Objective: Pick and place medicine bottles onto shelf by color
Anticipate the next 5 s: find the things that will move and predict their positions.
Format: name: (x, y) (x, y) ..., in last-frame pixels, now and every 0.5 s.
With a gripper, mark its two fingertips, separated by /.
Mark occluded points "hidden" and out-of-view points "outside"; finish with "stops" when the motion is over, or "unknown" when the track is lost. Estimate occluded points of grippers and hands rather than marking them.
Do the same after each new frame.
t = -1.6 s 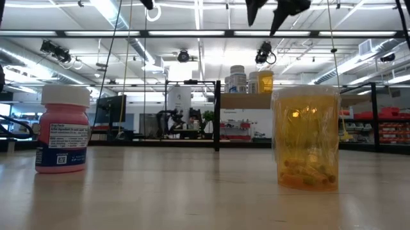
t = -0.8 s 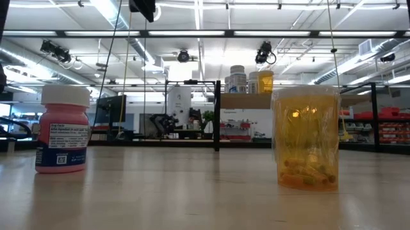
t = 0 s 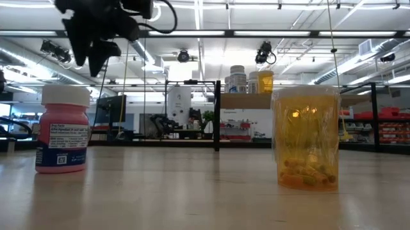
blue-capped medicine bottle: hidden hidden hidden (82, 129) (129, 92) (175, 56) (222, 19) (250, 4) hidden hidden hidden
robot's left gripper: (93, 77)/(80, 67) (75, 105)/(56, 102) (73, 121)/(54, 121) (81, 121)/(71, 121) (119, 100)/(114, 97) (166, 54)/(167, 42) (212, 21)/(217, 2) outside outside outside outside

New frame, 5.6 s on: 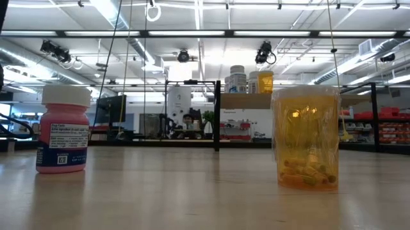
blue-capped medicine bottle: hidden hidden hidden hidden (296, 2) (301, 52) (294, 76) (287, 85) stops
amber pill bottle: (265, 82) (265, 82) (265, 82) (265, 82) (265, 82) (265, 82) (265, 82) (265, 82) (262, 81) (256, 80) (256, 80)
robot's left gripper: outside outside outside outside outside (191, 6)/outside (185, 10)/outside stops
robot's right gripper: outside outside outside outside outside/(296, 6) (291, 52)/(304, 56) (283, 78)/(295, 82) (273, 87)/(284, 91) (278, 90)/(289, 93) stops

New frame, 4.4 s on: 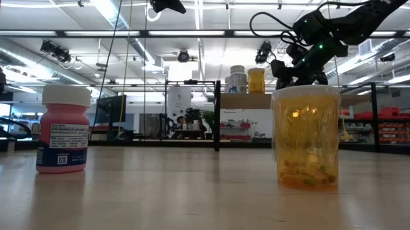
robot's left gripper: (184, 12)/outside (184, 12)/outside (184, 12)/outside (184, 12)/outside (184, 12)/outside (184, 12)/outside (184, 8)/outside (190, 3)/outside outside (191, 0)/outside (193, 1)/outside
robot's right gripper: (277, 90)/(288, 93) (279, 92)/(290, 94) (280, 92)/(291, 94) (280, 89)/(291, 91) (278, 86)/(290, 88) (279, 88)/(292, 90) (275, 79)/(288, 82) (288, 63)/(301, 68) (286, 82)/(299, 86) (284, 88)/(297, 90) (278, 82)/(290, 88)

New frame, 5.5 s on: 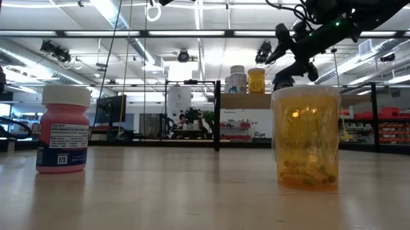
robot's left gripper: outside outside outside outside outside outside outside outside outside (189, 4)/outside (188, 7)/outside
robot's right gripper: (266, 64)/(276, 75) (261, 58)/(269, 72) (253, 63)/(264, 72) (250, 71)/(262, 78) (250, 70)/(262, 77) (251, 70)/(263, 77) (255, 50)/(266, 60) (259, 30)/(270, 43) (244, 60)/(260, 67) (240, 63)/(256, 68) (247, 72)/(263, 76)

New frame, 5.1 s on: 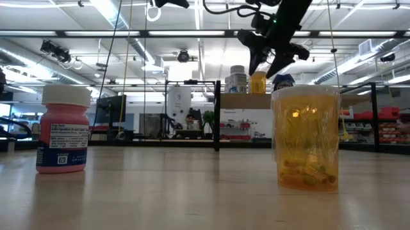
robot's right gripper: (251, 74)/(267, 78) (241, 63)/(257, 69) (239, 62)/(254, 67) (232, 61)/(247, 67) (236, 73)/(251, 78) (232, 72)/(246, 78) (228, 67)/(241, 75) (255, 54)/(269, 60) (256, 62)/(272, 65) (255, 67)/(274, 72) (248, 79)/(267, 83)

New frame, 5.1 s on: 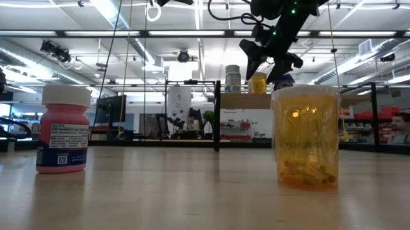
amber pill bottle: (258, 82) (258, 82) (259, 82) (259, 82) (264, 81) (267, 80) (265, 81) stops
robot's right gripper: (248, 79)/(267, 83) (247, 78)/(266, 82) (251, 80)/(265, 83) (253, 79)/(265, 82) (259, 77)/(271, 79) (261, 78)/(273, 80) (258, 78)/(272, 80) (257, 78)/(271, 81) (261, 77)/(274, 80) (261, 73)/(274, 76) (288, 61)/(302, 68)

